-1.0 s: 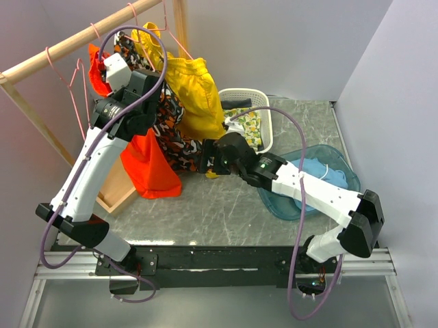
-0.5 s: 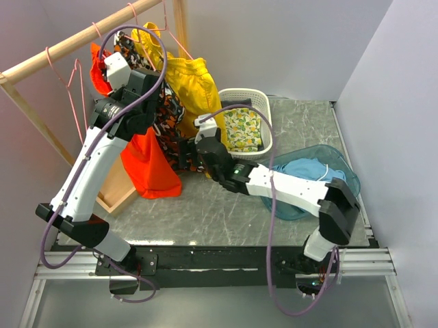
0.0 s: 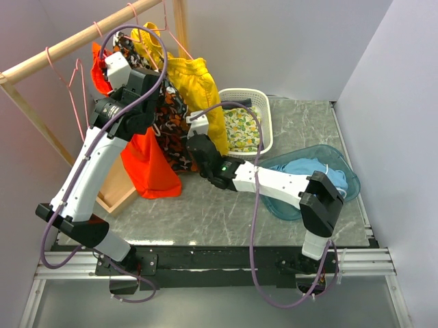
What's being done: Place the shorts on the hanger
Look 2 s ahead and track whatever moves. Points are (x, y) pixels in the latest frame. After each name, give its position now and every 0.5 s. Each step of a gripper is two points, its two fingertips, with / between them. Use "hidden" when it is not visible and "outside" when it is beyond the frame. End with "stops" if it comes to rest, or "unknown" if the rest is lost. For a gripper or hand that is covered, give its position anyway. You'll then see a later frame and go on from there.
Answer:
orange camouflage shorts: (163, 113) (178, 120) stops
robot's left gripper: (134, 103)/(135, 102) (133, 103)/(134, 102) (131, 102)/(148, 93) (131, 108)/(159, 97) (144, 114)/(174, 110)
robot's right gripper: (188, 140)/(188, 140) (222, 126)/(222, 126) (218, 132)/(219, 132) (207, 139)/(219, 138) (209, 142)/(228, 141)

